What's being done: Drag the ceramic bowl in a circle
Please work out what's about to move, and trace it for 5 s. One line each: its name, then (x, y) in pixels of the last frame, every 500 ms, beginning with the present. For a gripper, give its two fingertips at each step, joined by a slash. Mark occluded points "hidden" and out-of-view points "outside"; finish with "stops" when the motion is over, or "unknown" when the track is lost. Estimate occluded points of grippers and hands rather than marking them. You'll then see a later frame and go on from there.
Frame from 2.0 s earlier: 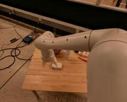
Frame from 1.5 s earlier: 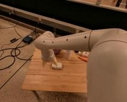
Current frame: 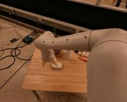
purple ceramic bowl: (56, 49) (56, 49) (56, 49) hidden hidden hidden hidden hidden (50, 59) (54, 61) (59, 62)
white rectangular block: (57, 66) (57, 66) (57, 66) (57, 66) hidden hidden hidden hidden (58, 68) (61, 70) (65, 72)
robot's right gripper: (44, 67)/(57, 66) (46, 65)/(57, 63) (46, 61)/(56, 57) (48, 59)/(55, 54) (49, 58)/(55, 52) (51, 58)/(54, 54) (51, 57)/(52, 56) (47, 60)/(47, 60) (45, 65)/(46, 65) (52, 70)/(52, 69) (54, 68)/(55, 68)

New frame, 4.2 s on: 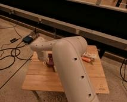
purple ceramic bowl: (52, 60) (56, 61) (59, 62) (53, 61) (49, 65) (46, 70) (55, 67) (61, 65) (57, 61) (50, 61) (52, 65)
white rectangular block: (59, 69) (63, 71) (66, 73) hidden hidden hidden hidden (71, 72) hidden hidden hidden
robot's right gripper: (47, 67)/(48, 67) (54, 70)/(54, 70) (53, 67)/(54, 66) (47, 66)/(48, 65) (41, 70)/(41, 70) (40, 77)/(41, 76) (48, 76)/(49, 75) (55, 69)/(56, 69) (51, 65)/(52, 64) (43, 66)/(44, 65) (40, 74)/(41, 73)

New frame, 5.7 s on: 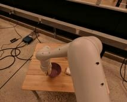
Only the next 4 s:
purple ceramic bowl: (54, 70) (56, 66) (55, 63) (48, 62) (45, 68) (49, 69) (51, 69) stops
robot's right gripper: (48, 75)/(49, 75) (54, 71)/(54, 71) (49, 67)/(50, 66) (41, 68)/(42, 68) (38, 75)/(39, 75) (43, 75)/(43, 75) (44, 76)/(46, 75) (40, 78)/(49, 73) (39, 78)/(51, 72)

